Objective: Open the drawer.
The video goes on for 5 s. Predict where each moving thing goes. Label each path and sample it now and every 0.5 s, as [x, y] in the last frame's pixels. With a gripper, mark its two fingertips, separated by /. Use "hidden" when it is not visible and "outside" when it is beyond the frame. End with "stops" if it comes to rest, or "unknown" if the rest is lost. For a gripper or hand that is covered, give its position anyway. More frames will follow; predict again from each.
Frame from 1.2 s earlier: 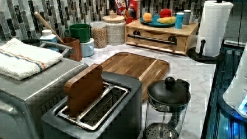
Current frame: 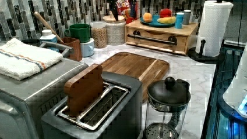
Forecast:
robot gripper: [117, 21]/[132, 15] [120, 22]/[131, 16] [129, 26]/[137, 19] [135, 28]/[141, 21] [136, 28]/[142, 21] [137, 32]/[144, 25] [139, 39]/[146, 32] [142, 45]/[149, 37] [143, 48]/[151, 40] stops

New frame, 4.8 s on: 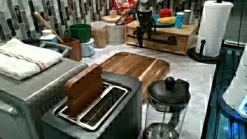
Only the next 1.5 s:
wooden drawer with black handle: [161, 36] [160, 37] [154, 41] [150, 44]
robot gripper: [141, 48]/[149, 40] [139, 49]/[148, 41] [133, 55]/[141, 46] [127, 60]/[136, 51]

